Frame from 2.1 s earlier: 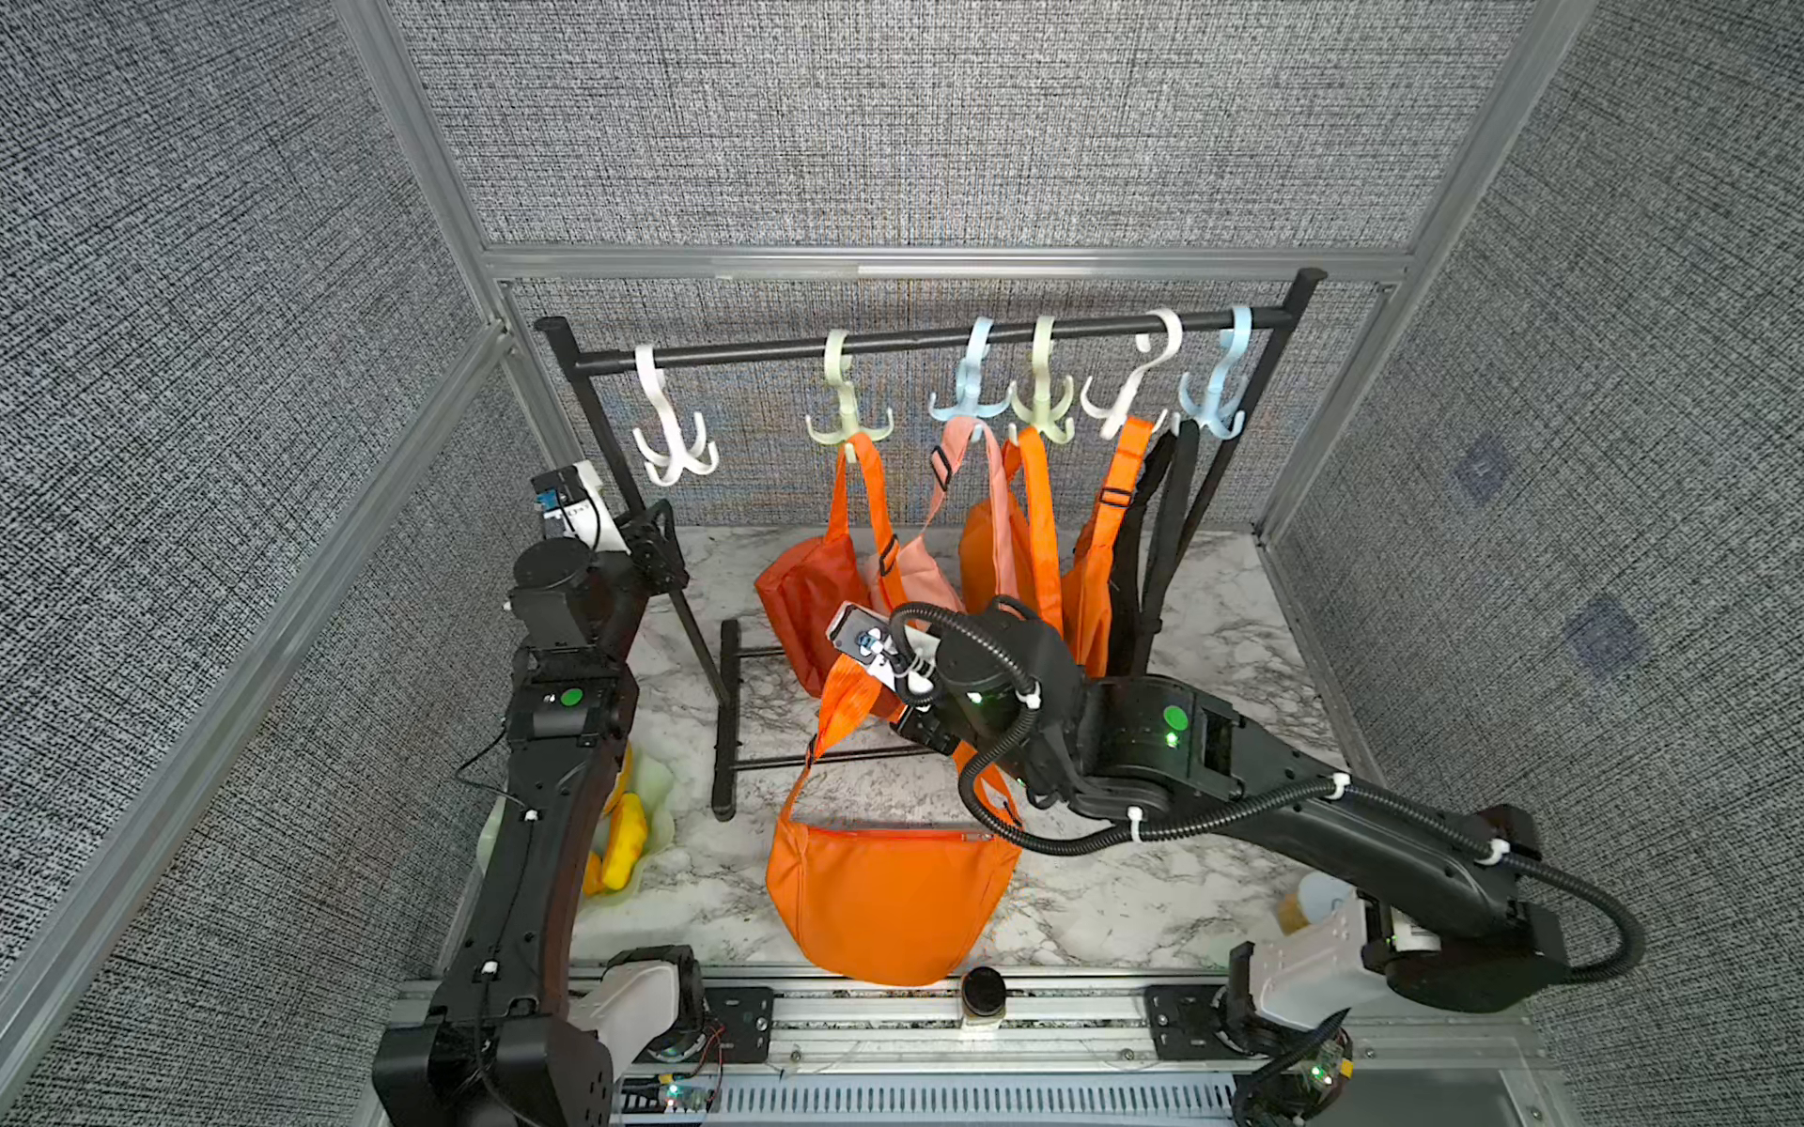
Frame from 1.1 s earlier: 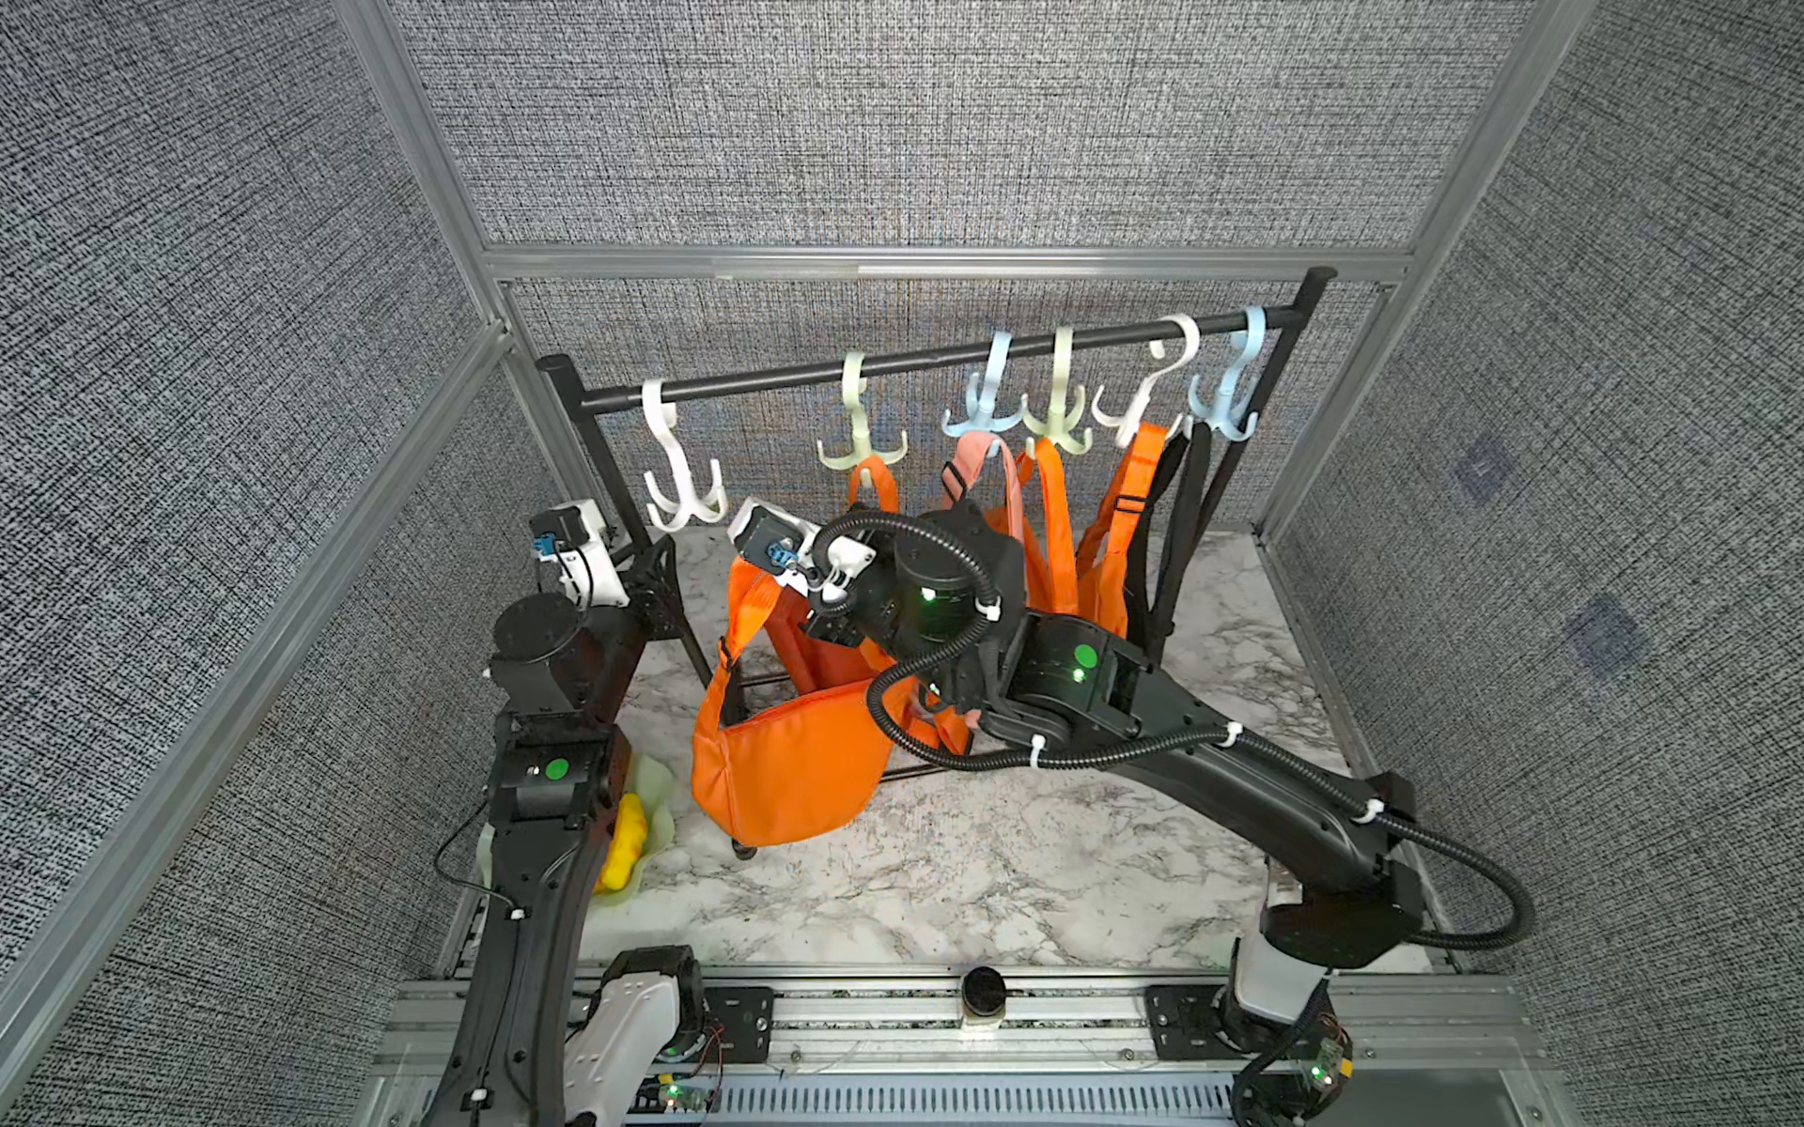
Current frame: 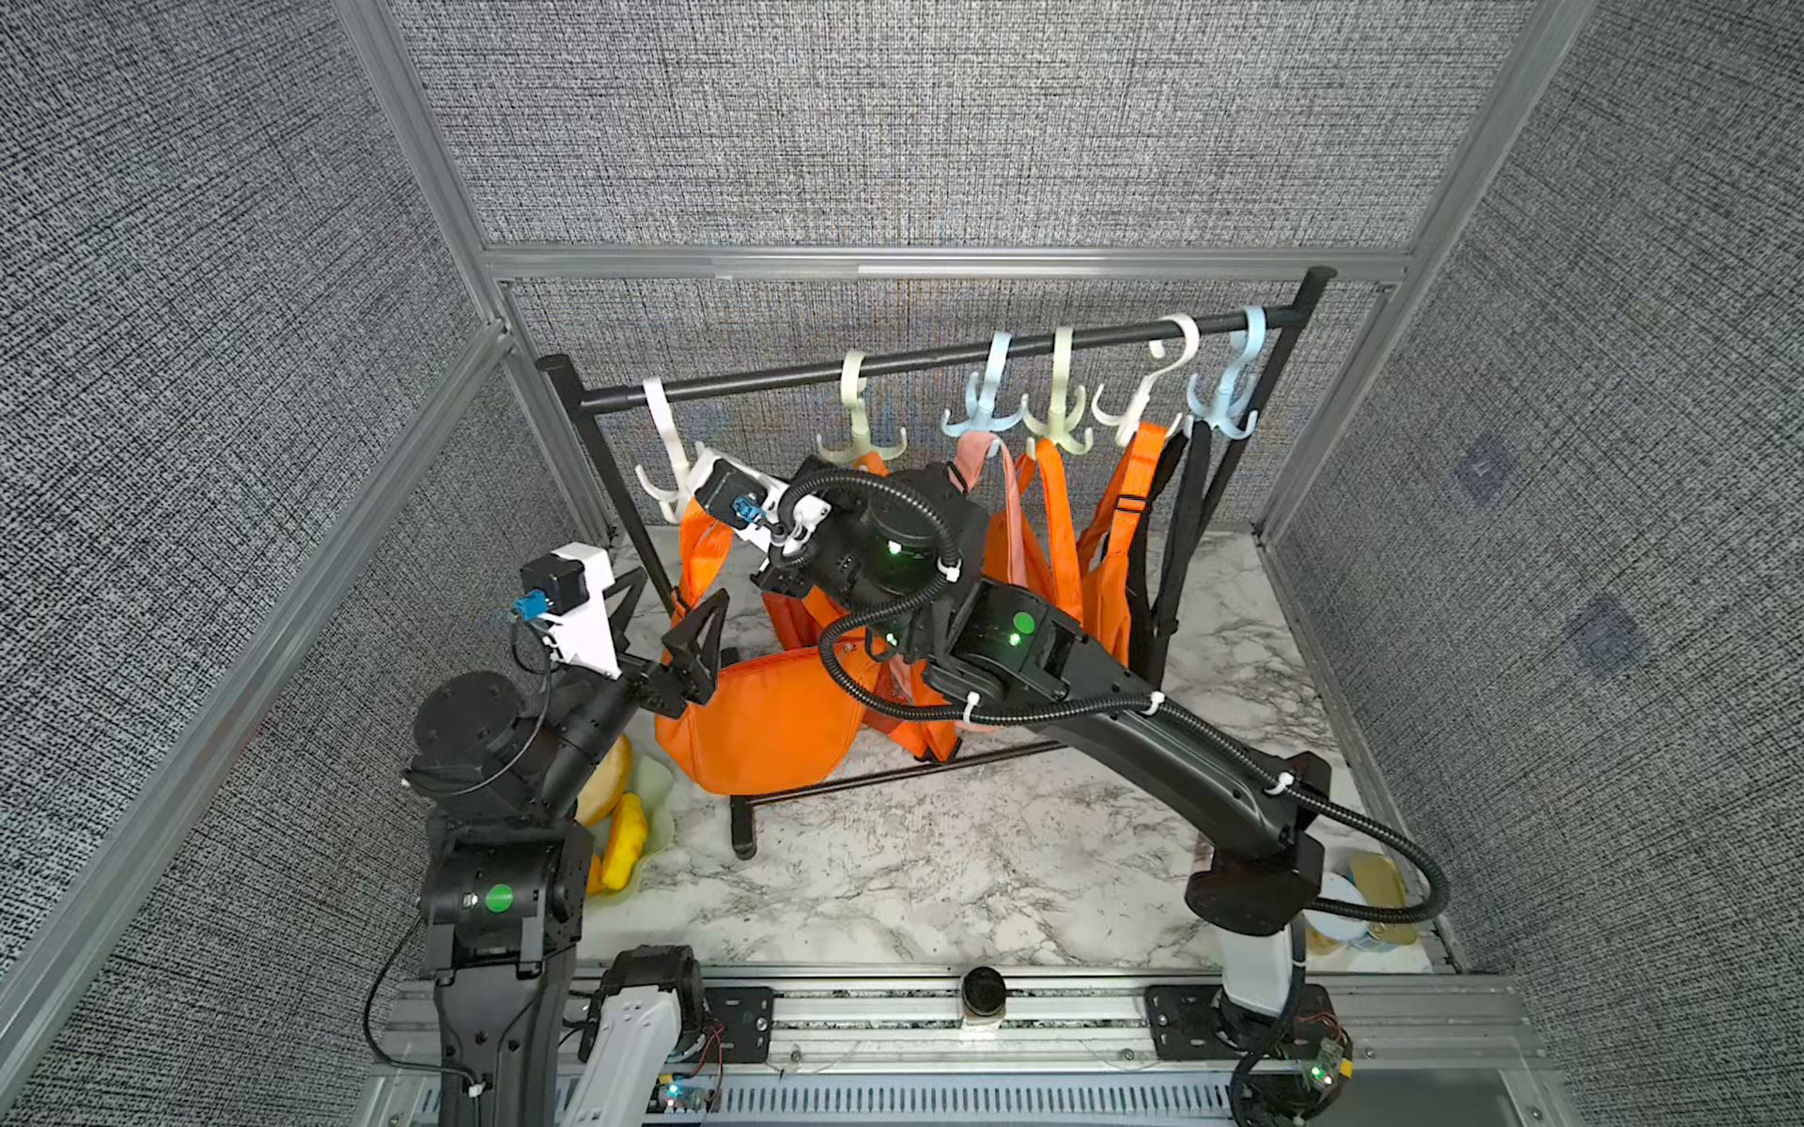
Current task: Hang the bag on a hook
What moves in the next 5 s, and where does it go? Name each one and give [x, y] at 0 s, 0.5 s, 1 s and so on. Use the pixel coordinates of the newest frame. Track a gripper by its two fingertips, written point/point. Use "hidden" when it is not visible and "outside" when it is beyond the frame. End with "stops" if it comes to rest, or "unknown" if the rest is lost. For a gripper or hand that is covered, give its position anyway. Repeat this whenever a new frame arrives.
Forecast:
robot's left gripper: [646, 571]/[722, 591] [680, 564]/[688, 566] [675, 563]/[681, 564] [688, 569]/[693, 569] [702, 585]/[707, 585] [705, 568]/[709, 569] [700, 547]/[705, 547] [709, 554]/[713, 554] [706, 573]/[727, 572] [664, 595]/[719, 585] [670, 575]/[713, 565]
robot's right gripper: [733, 468]/[734, 466] [739, 463]/[740, 460] [733, 454]/[734, 451] [716, 451]/[719, 446] [723, 468]/[731, 454] [732, 495]/[752, 462] [745, 467]/[749, 461] [722, 483]/[723, 480] [764, 526]/[776, 505] [820, 579]/[855, 529] [920, 639]/[963, 592]

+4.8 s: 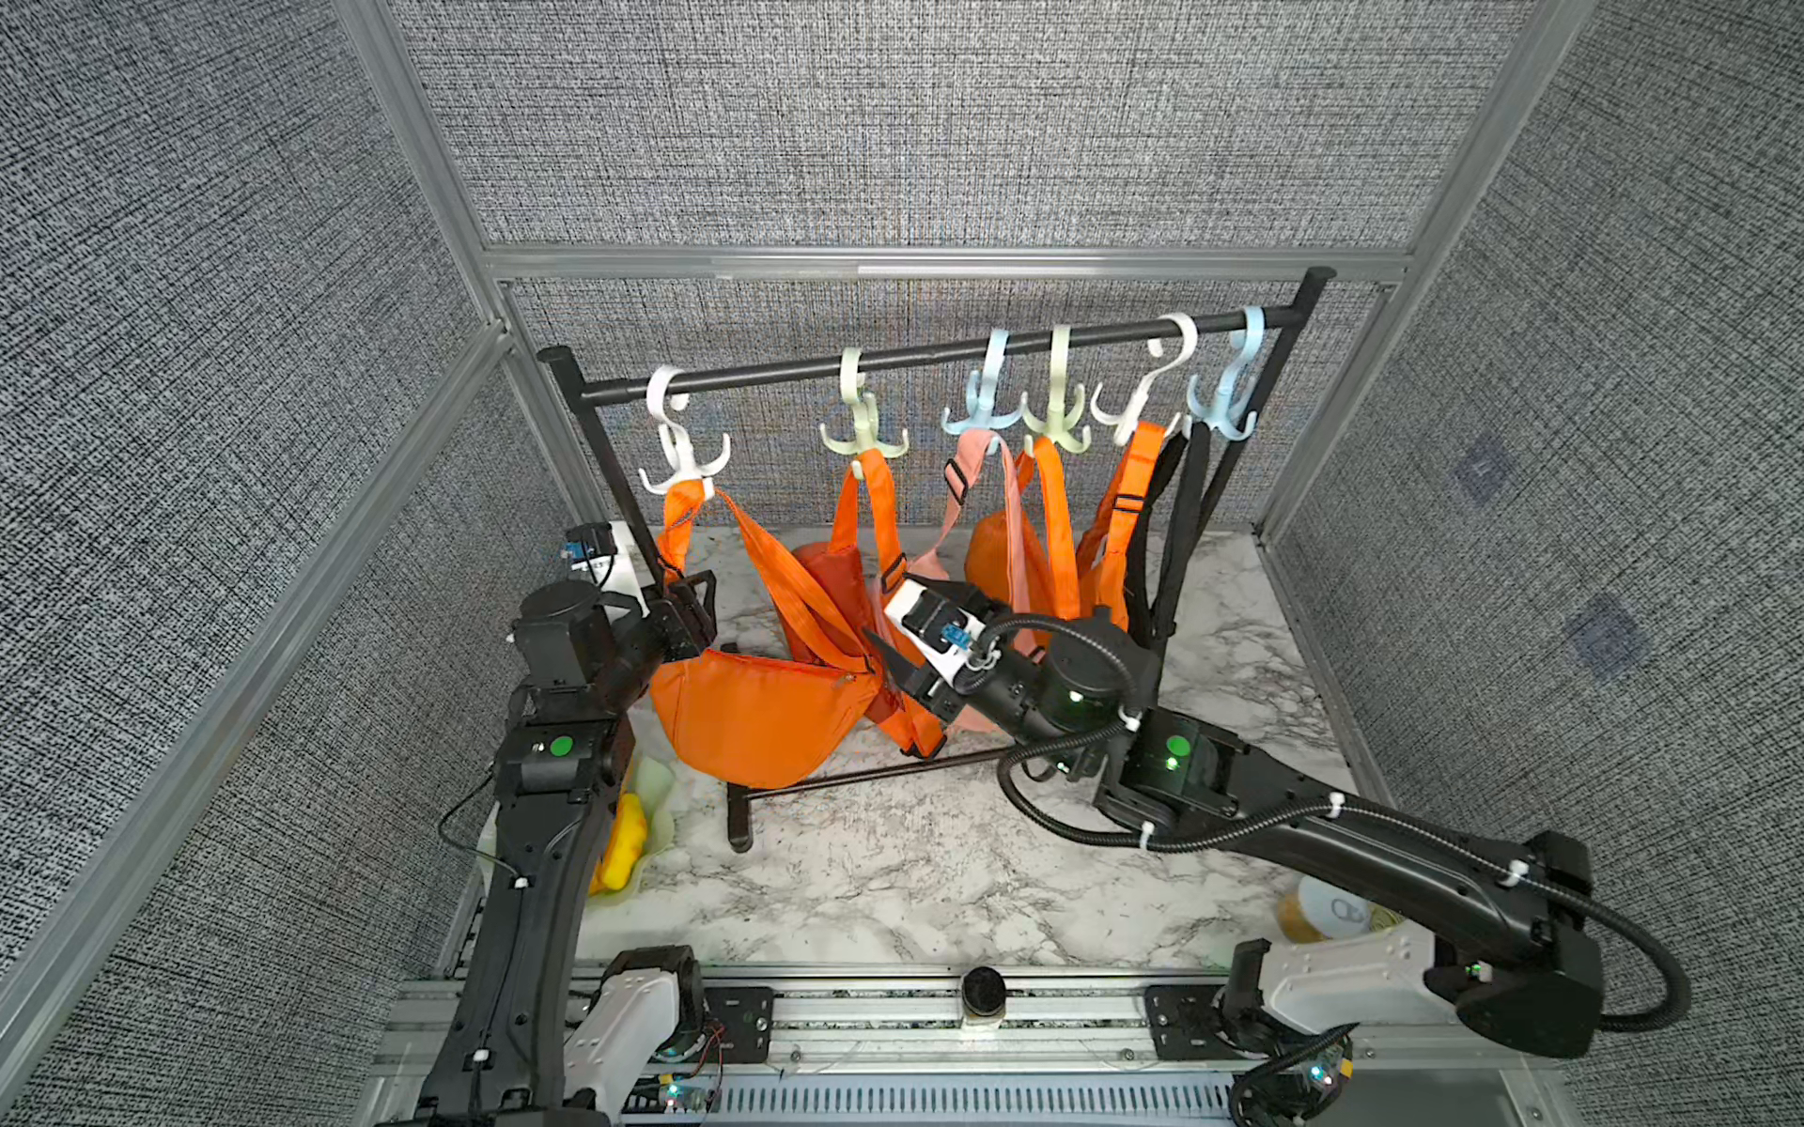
orange sling bag: [770, 685] [775, 668] [787, 644] [791, 630] stops
black rack with hooks: [944, 549] [953, 538] [969, 526] stops
robot's left gripper: [666, 586]/[712, 576] [681, 555]/[721, 548] [703, 537]/[740, 531] [689, 513]/[756, 504] [648, 517]/[727, 511] [624, 522]/[716, 525] [635, 608]/[720, 606] [652, 683]/[728, 670] [657, 710]/[734, 693] [650, 728]/[724, 711] [631, 750]/[704, 730]
robot's right gripper: [866, 627]/[904, 577] [973, 641]/[1021, 599] [994, 644]/[1043, 605] [1017, 663]/[1092, 609] [1057, 639]/[1153, 586] [1133, 593]/[1243, 554] [1191, 658]/[1300, 639] [1157, 728]/[1252, 713] [1153, 742]/[1243, 736] [1161, 763]/[1245, 763] [1179, 754]/[1264, 763]

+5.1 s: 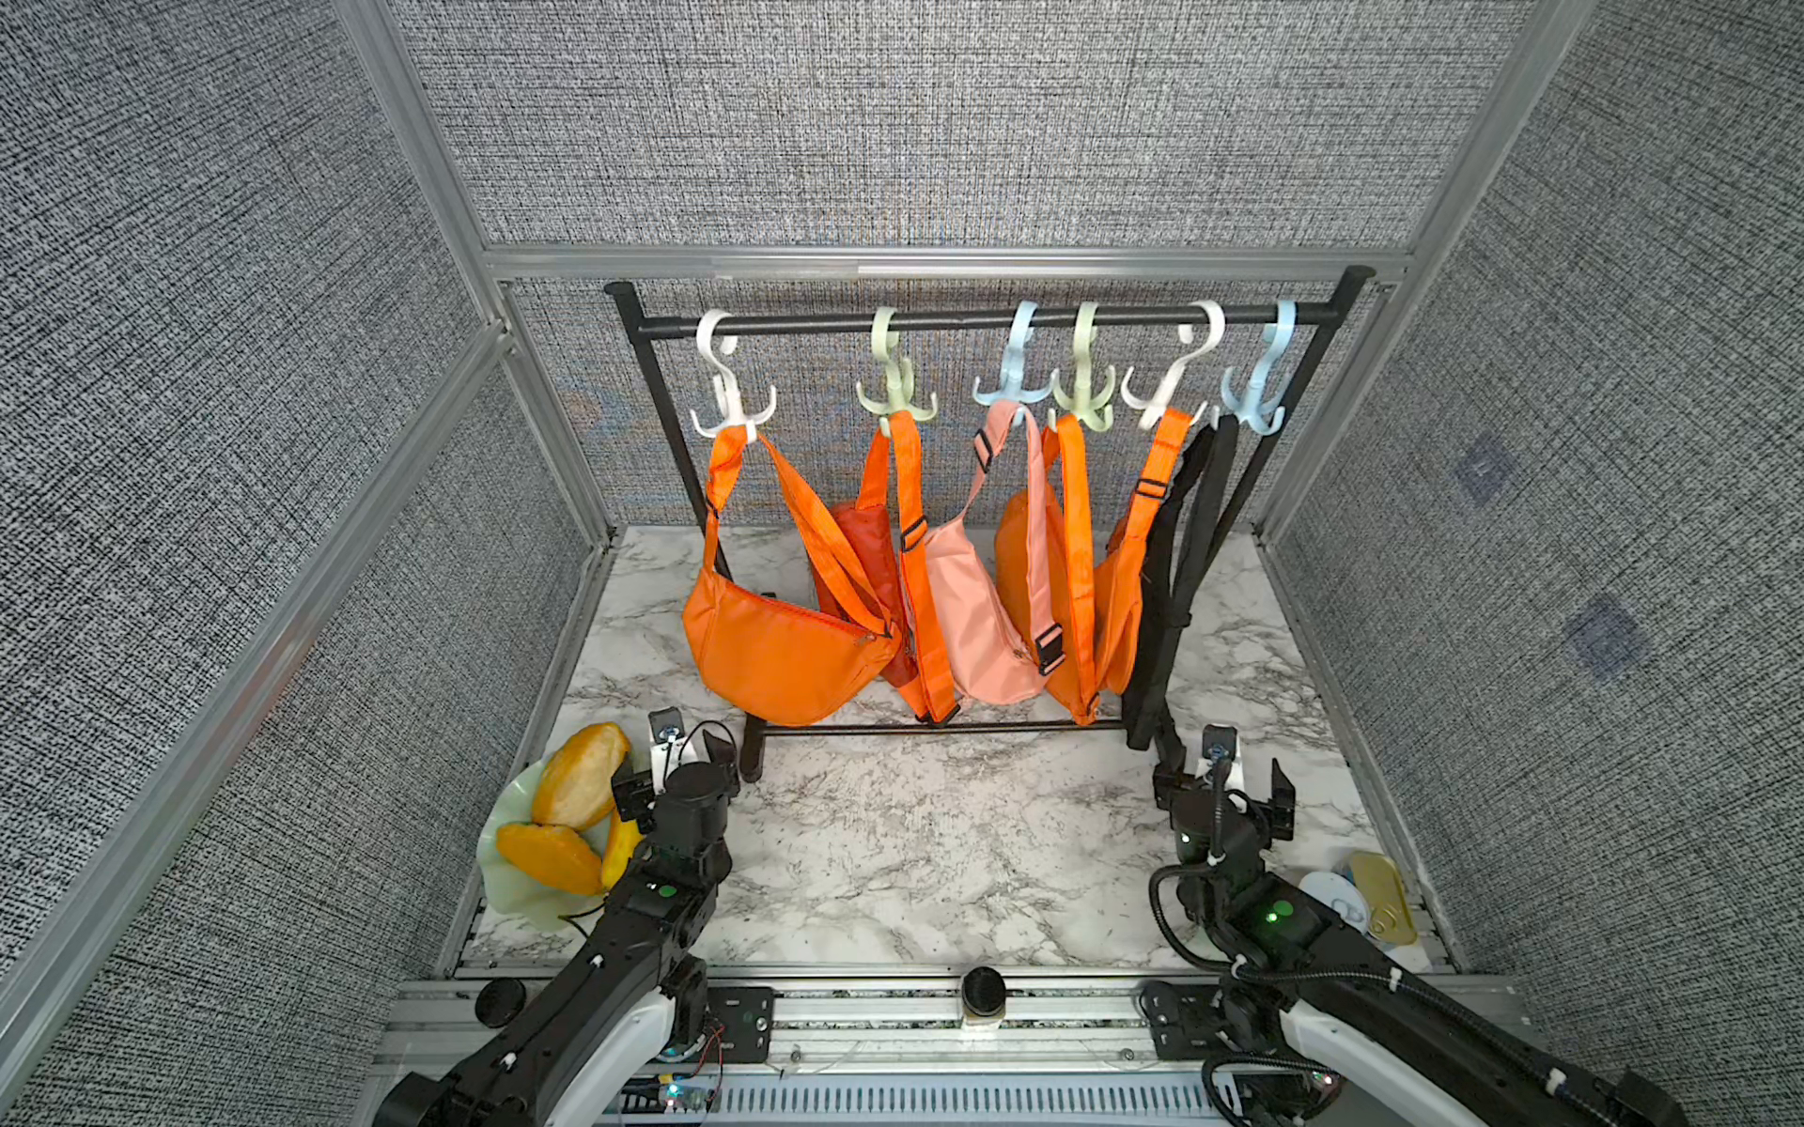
robot's left gripper: [630, 756]/[702, 735] [615, 766]/[687, 737] [613, 762]/[686, 731] [600, 751]/[676, 711] [604, 746]/[677, 706] [576, 756]/[644, 704] [613, 712]/[691, 683] [652, 707]/[730, 699] [636, 668]/[712, 656] [643, 682]/[717, 672] [647, 676]/[722, 668]
robot's right gripper: [1185, 752]/[1271, 764] [1209, 751]/[1295, 771] [1210, 734]/[1292, 755] [1232, 721]/[1313, 753] [1223, 712]/[1303, 742] [1230, 702]/[1301, 732] [1177, 684]/[1247, 696] stops

